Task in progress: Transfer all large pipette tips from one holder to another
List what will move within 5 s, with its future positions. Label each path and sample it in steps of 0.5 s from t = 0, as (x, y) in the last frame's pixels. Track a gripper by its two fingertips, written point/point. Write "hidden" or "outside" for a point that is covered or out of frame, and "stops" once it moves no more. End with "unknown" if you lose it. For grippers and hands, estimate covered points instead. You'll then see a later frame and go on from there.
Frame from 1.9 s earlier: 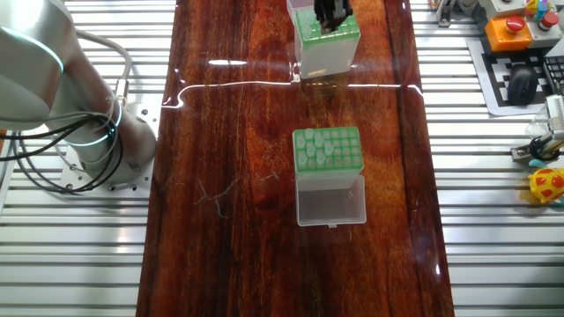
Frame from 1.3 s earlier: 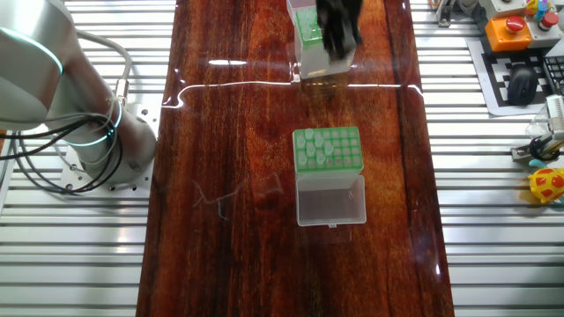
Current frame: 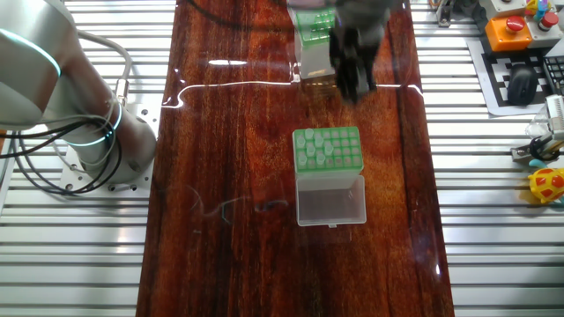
gripper: (342, 103)/(346, 113) (341, 105)/(345, 115) (341, 114)/(344, 124) (340, 141)/(341, 151) (339, 141)/(341, 151) (337, 141)/(338, 151) (337, 143)/(339, 153) (337, 141)/(339, 151) (333, 141)/(334, 151) (331, 145)/(332, 155) (330, 146)/(331, 155)

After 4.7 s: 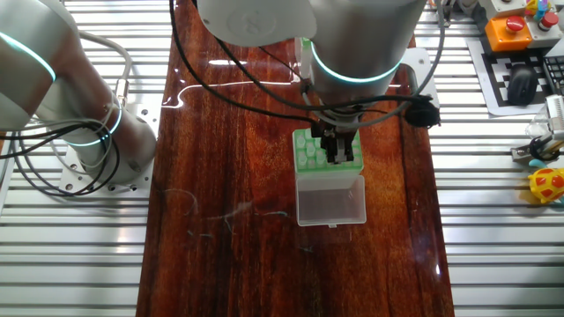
large clear pipette tip: (328, 156) (328, 156) (328, 154) (327, 150) (327, 147) (327, 145) (327, 144) (327, 135) (326, 112) stops
gripper: (331, 145)/(332, 155) (330, 146)/(331, 155) (333, 147)/(334, 151) (334, 139)/(335, 143) (331, 125)/(332, 130) (332, 121)/(333, 126) (332, 121)/(333, 126) (332, 117)/(333, 122) (330, 85)/(332, 90) stops

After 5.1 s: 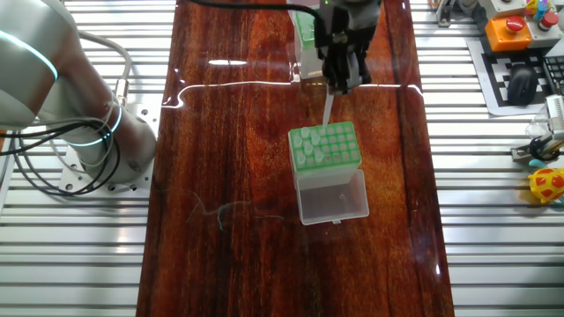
large clear pipette tip: (328, 109) (328, 86) (329, 63) (330, 41) (333, 20) (334, 17) (330, 4) (327, 4) (325, 5) (321, 6) (318, 7)
gripper: (333, 84)/(334, 89) (335, 39)/(337, 44) (334, 27)/(335, 31) (337, 5)/(339, 10) outside outside outside outside outside outside outside

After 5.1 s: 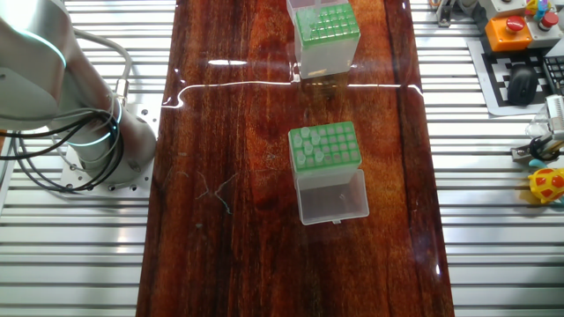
large clear pipette tip: (317, 7) (315, 8) (315, 8) (314, 8) (313, 8) (313, 9) (312, 15) (311, 21) stops
gripper: outside outside outside outside outside outside outside outside outside (317, 5)/(320, 21) (316, 35)/(319, 45)

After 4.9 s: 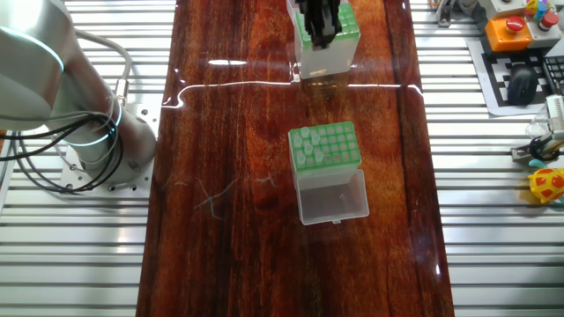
gripper: (314, 36)/(318, 45) (315, 39)/(322, 57) (317, 84)/(324, 103) (318, 85)/(323, 105) (319, 114)/(321, 124) (319, 109)/(320, 129) (319, 118)/(320, 137) (319, 123)/(320, 143) (319, 127)/(320, 139) (318, 129)/(320, 143) (318, 128)/(320, 147)

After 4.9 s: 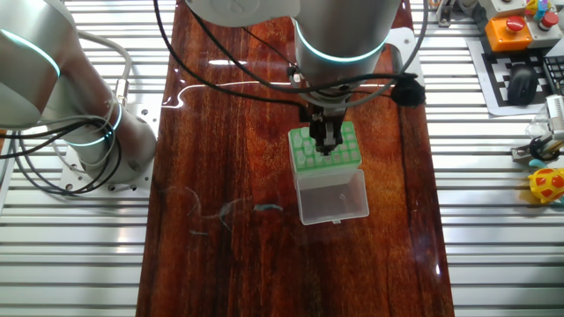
large clear pipette tip: (316, 144) (316, 144) (315, 142) (314, 140) (313, 136) (316, 125) (319, 115) (322, 100) (324, 83) (326, 71) (329, 50)
gripper: (318, 127)/(321, 146) (319, 133)/(320, 143) (319, 135)/(320, 143) (319, 134)/(320, 138) (318, 121)/(319, 125) (325, 104)/(326, 109) (328, 92)/(329, 97) (329, 92)/(330, 97) (333, 62)/(334, 66) (334, 46)/(335, 50) (336, 31)/(337, 35)

